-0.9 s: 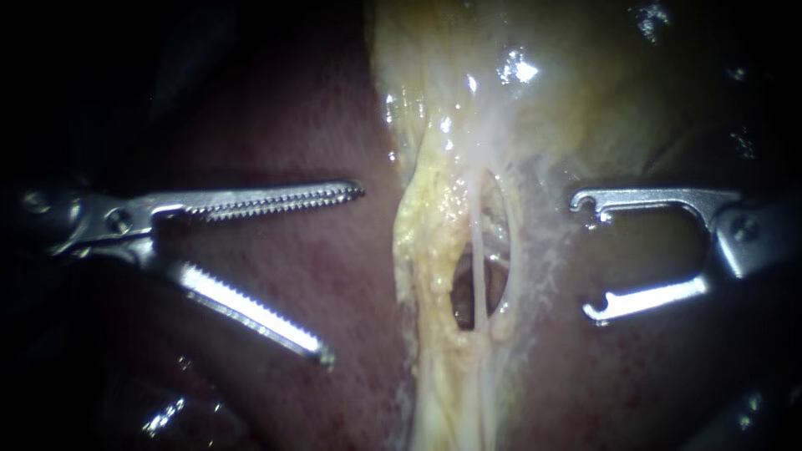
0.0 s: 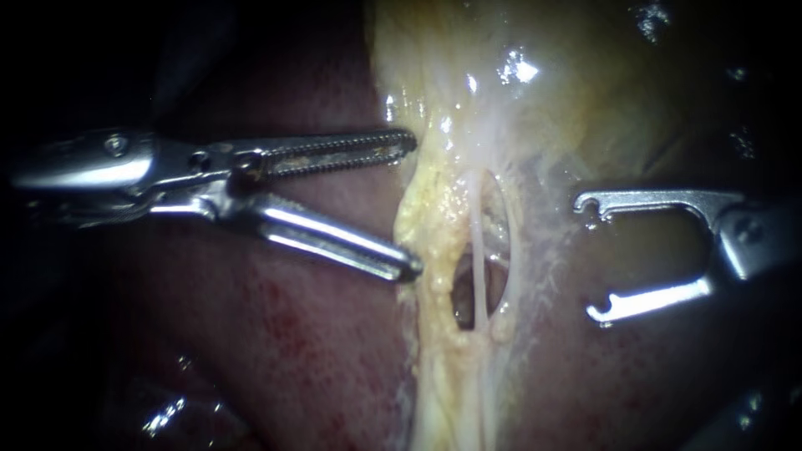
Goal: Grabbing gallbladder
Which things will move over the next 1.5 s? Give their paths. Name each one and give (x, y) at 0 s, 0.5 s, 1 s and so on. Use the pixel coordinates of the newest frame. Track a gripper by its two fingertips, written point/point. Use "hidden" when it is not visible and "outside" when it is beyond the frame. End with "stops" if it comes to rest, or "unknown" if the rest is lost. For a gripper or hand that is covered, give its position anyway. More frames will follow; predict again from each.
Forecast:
left gripper: (414, 142)/(419, 269) (442, 155)/(455, 215) (442, 160)/(444, 179) (444, 162)/(446, 183)

